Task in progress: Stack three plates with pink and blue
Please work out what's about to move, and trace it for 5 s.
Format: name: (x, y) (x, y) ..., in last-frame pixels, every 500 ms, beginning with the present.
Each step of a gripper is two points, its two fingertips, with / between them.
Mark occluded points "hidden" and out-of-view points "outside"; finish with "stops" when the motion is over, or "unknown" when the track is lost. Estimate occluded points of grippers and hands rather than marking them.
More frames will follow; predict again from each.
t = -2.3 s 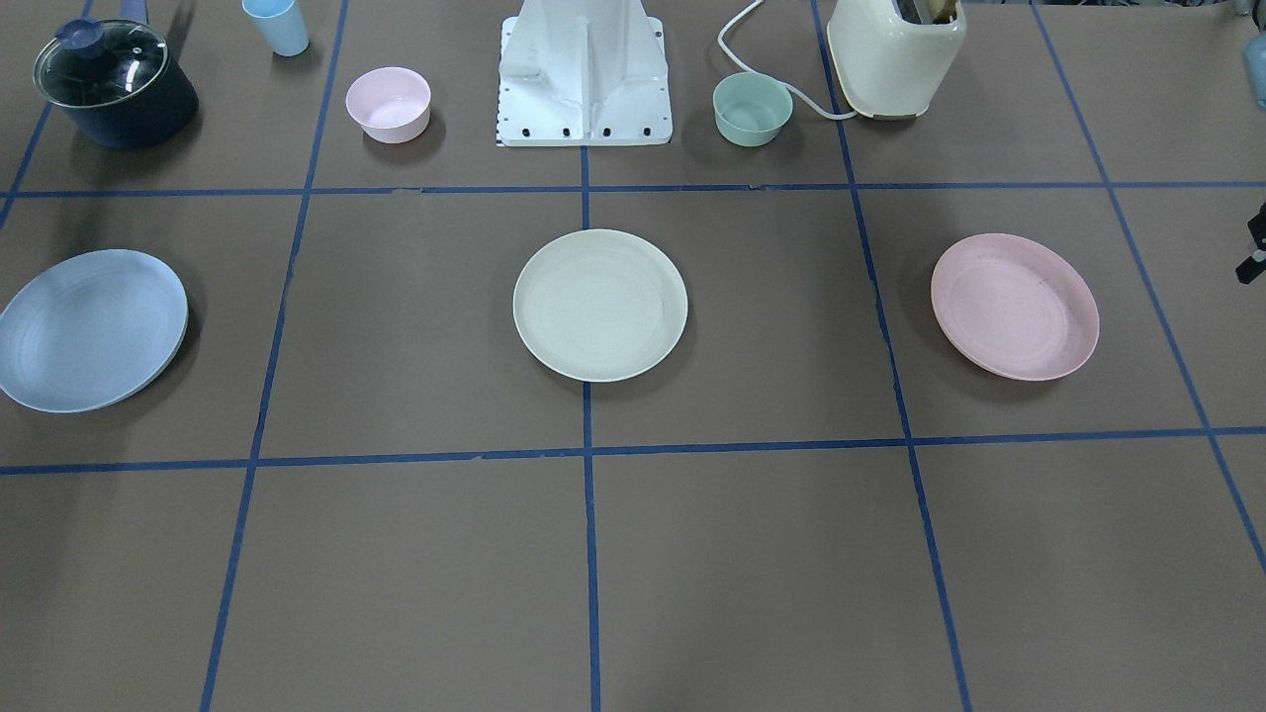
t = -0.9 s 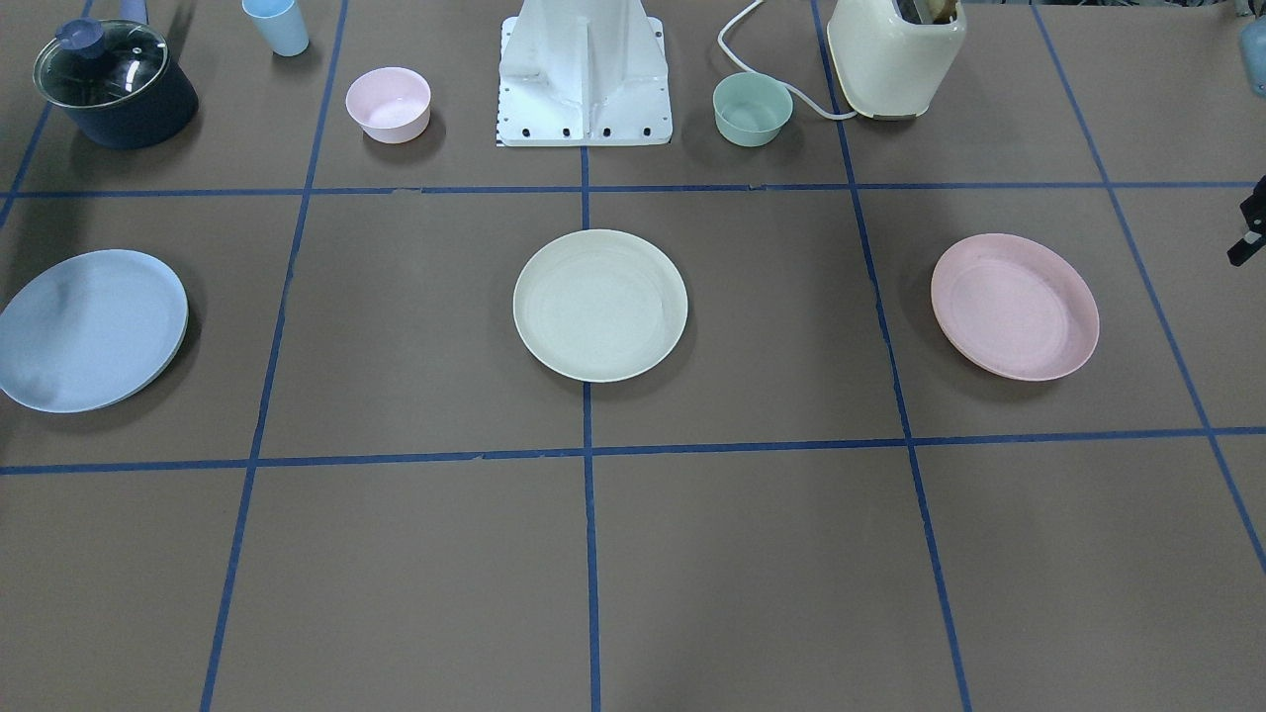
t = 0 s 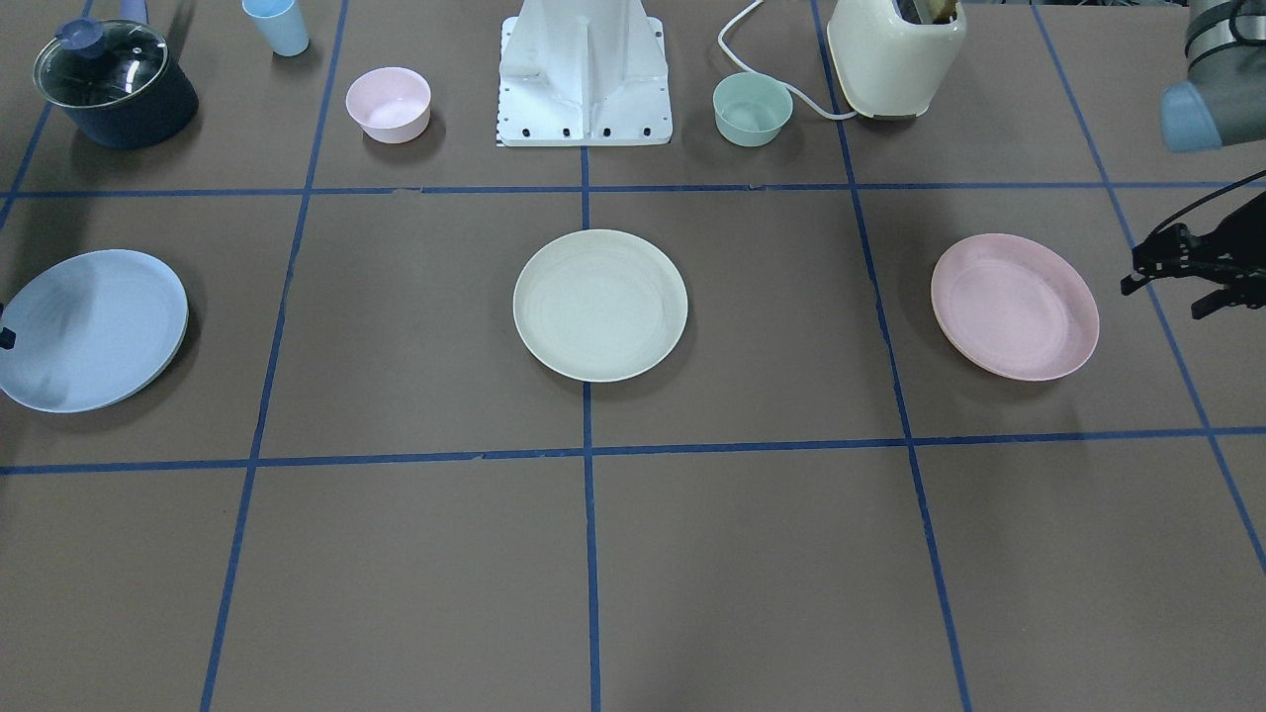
pink plate: (1015, 307) (1015, 307) (982, 296) (943, 284) (861, 269) (670, 250) (610, 287) (599, 301) stops
blue plate: (91, 330) (91, 330) (91, 330) (91, 330) (91, 330) (91, 330) (91, 330) (91, 330) (96, 328) (105, 325) (151, 318)
robot's left gripper: (1191, 312)/(1125, 290) (1122, 310)/(1064, 289) (1105, 308)/(1054, 289) (1071, 299)/(1062, 296) (943, 273)/(940, 272) (745, 248)/(742, 248) (708, 261)/(686, 256) (715, 254)/(657, 239) (725, 256)/(665, 239) (723, 248)/(663, 233) (743, 258)/(682, 245)
robot's right gripper: (7, 337)/outside (10, 337)/outside (12, 336)/outside (14, 330)/outside (15, 326)/outside (15, 324)/outside (17, 323)/outside (29, 323)/outside (50, 328)/outside (39, 335)/(9, 343) (39, 328)/(33, 330)

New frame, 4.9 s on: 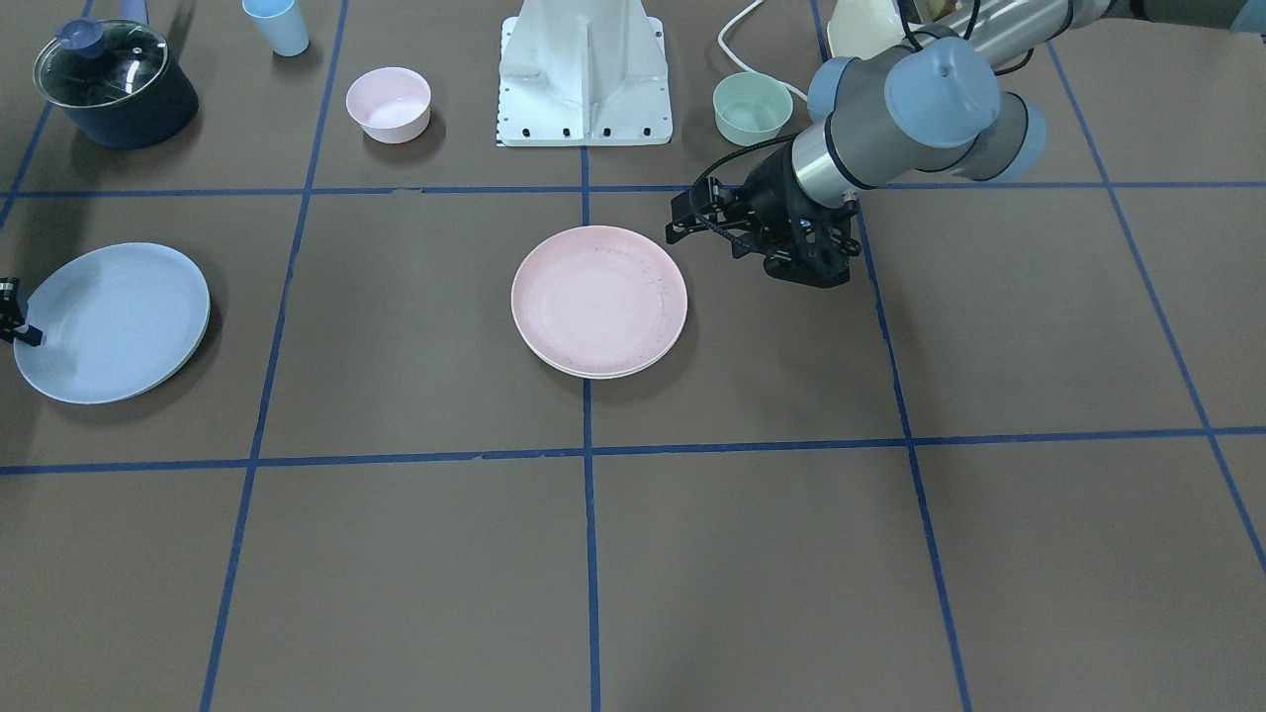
blue plate: (111, 322) (253, 306) (395, 290) (533, 274) (593, 273) (595, 284) (597, 295) stops
robot's left gripper: (731, 252)/(670, 237) (811, 278)/(751, 262) (919, 304)/(859, 285) (946, 313)/(885, 294) (947, 312)/(886, 294) (945, 310)/(885, 291) (988, 324)/(924, 302) (1103, 333)/(1032, 307) outside/(1256, 308) outside outside
robot's right gripper: (34, 334)/(27, 336) (69, 315)/(65, 316) (267, 294)/(264, 295) (482, 261)/(479, 262) (510, 255)/(506, 255) (532, 251)/(494, 254) (466, 282)/(408, 282) (245, 333)/(179, 333) outside outside outside

